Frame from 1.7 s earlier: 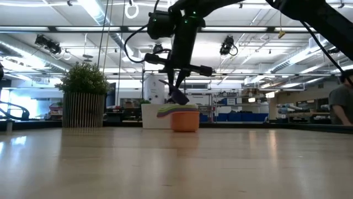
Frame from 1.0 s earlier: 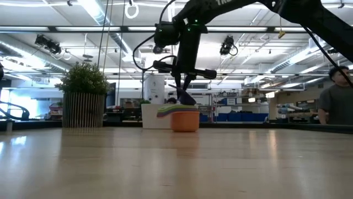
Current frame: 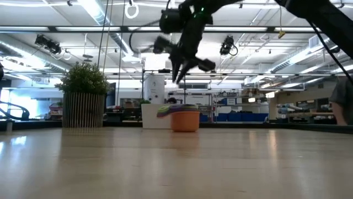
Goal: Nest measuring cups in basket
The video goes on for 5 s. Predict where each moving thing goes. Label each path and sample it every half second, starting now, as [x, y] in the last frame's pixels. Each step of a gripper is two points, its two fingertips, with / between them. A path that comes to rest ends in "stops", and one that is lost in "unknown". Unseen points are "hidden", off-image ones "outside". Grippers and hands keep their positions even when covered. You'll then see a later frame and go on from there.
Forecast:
robot's left gripper: outside outside [104, 45]/[105, 43] [106, 82]/[107, 79] [127, 103]/[130, 100] [147, 120]/[149, 118] [151, 129]/[153, 127] [158, 124]/[159, 122] [159, 123]/[161, 121] [153, 126]/[155, 124] [159, 95]/[161, 91]
robot's right gripper: [174, 82]/[177, 83] [199, 60]/[199, 60] [207, 60]/[207, 60] [208, 52]/[208, 52] [197, 55]/[197, 55] [197, 85]/[197, 85] [195, 109]/[195, 109] [186, 112]/[186, 112] [181, 110]/[181, 110] [191, 48]/[191, 48] outside

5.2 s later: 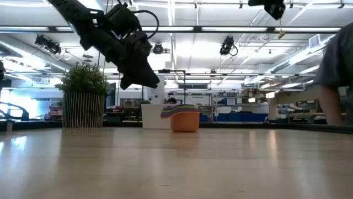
robot's left gripper: [158, 88]/[160, 83] [148, 75]/[151, 72] [145, 74]/[149, 70] [145, 76]/[150, 72] [158, 80]/[164, 75] [181, 62]/[184, 60] [166, 64]/[169, 62] [160, 67]/[167, 64] [148, 72]/[174, 63] [148, 68]/[175, 59] [158, 79]/[186, 76]
robot's right gripper: [249, 4]/[249, 4] [261, 28]/[261, 29] [267, 35]/[266, 35] [267, 34]/[267, 35] [267, 34]/[267, 35] [266, 32]/[266, 33] [265, 29]/[264, 30] stops

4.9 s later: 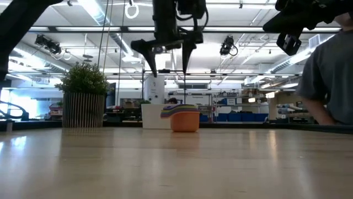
orange measuring cup with nested colorful cups: [183, 118] [183, 118] [183, 118] [183, 118] [183, 118] [183, 118] [185, 118] [190, 117] [191, 116] stops
robot's left gripper: [156, 76]/[184, 72] [160, 92]/[188, 91] [165, 101]/[191, 102] [165, 110]/[189, 113] [166, 116]/[190, 120] [167, 116]/[190, 120] [170, 116]/[186, 119] [173, 116]/[183, 118] [172, 116]/[182, 118] [171, 117]/[179, 118] [173, 117]/[176, 118]
robot's right gripper: [264, 28]/[264, 29] [263, 26]/[263, 27] [262, 22]/[262, 23] [262, 21]/[261, 22] stops

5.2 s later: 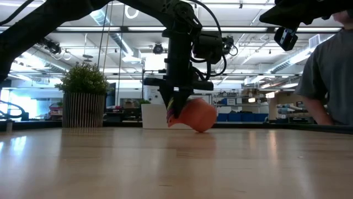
orange measuring cup with nested colorful cups: [194, 115] [193, 115] [191, 110] [189, 104] [185, 97] [181, 90] [174, 80] [168, 81] [166, 79] [165, 78] [164, 77]
robot's left gripper: [171, 117]/[175, 117] [170, 117]/[174, 117] [169, 113]/[172, 114] [165, 106]/[168, 107] [164, 100]/[166, 101] [160, 91]/[163, 92] [155, 82]/[157, 82] [150, 82]/[152, 82] [148, 78]/[150, 79] [147, 78]/[149, 79] [149, 74]/[150, 76]
robot's right gripper: [261, 19]/[261, 20] [261, 19]/[261, 20] [261, 19]/[261, 20] [261, 18]/[260, 19] [260, 17]/[260, 18] [260, 16]/[260, 17] [259, 14]/[259, 15] [259, 12]/[258, 13] stops

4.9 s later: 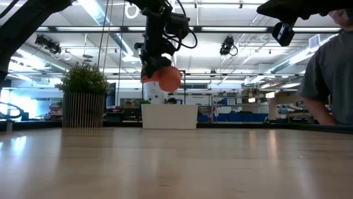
orange measuring cup with nested colorful cups: [164, 77] [165, 74] [166, 77] [166, 81] [167, 85] [168, 91] [171, 98] [172, 100] [169, 101] stops
robot's left gripper: [148, 76]/[149, 77] [150, 73]/[151, 74] [151, 74]/[152, 76] [152, 78]/[153, 80] [153, 80]/[154, 82] [155, 86]/[156, 88] [157, 93]/[158, 95] [157, 94]/[158, 97] [154, 94]/[155, 96] stops

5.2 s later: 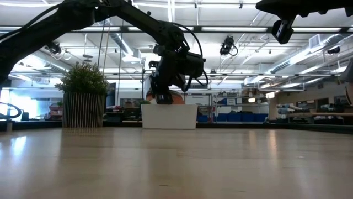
orange measuring cup with nested colorful cups: [167, 101] [168, 101] [164, 107] [164, 108] [164, 109] hidden hidden hidden hidden hidden hidden
robot's left gripper: [153, 94]/[153, 96] [154, 93]/[154, 96] [149, 101]/[149, 103] [151, 102]/[151, 104] [151, 102]/[152, 106] [151, 102]/[152, 106] [152, 102]/[152, 106] [151, 99]/[153, 107] stops

